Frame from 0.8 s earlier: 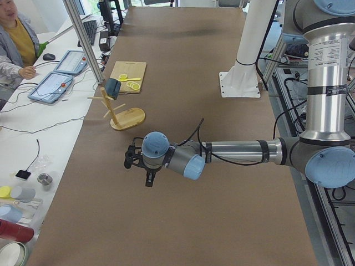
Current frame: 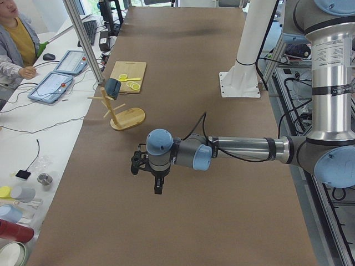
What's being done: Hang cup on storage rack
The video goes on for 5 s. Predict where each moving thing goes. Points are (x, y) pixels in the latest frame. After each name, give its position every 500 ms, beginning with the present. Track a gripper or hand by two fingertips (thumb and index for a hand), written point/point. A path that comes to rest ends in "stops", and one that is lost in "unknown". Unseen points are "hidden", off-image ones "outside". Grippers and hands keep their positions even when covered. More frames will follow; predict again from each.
human hand: (35, 68)/(36, 71) (35, 68)/(36, 71) (38, 60)/(39, 61) (43, 47)/(44, 44) (48, 34)/(50, 27) (29, 19)/(29, 13) (5, 7)/(2, 2) (21, 26)/(22, 24) (38, 45)/(41, 45) (41, 48)/(44, 49) (40, 48)/(43, 50)
robot's left gripper: (159, 190)/(162, 171) (162, 189)/(165, 170) (167, 191)/(169, 172) (167, 192)/(170, 172) (167, 191)/(169, 172) (167, 191)/(169, 172) (166, 192)/(169, 172) (164, 191)/(168, 171) (163, 192)/(167, 173) stops

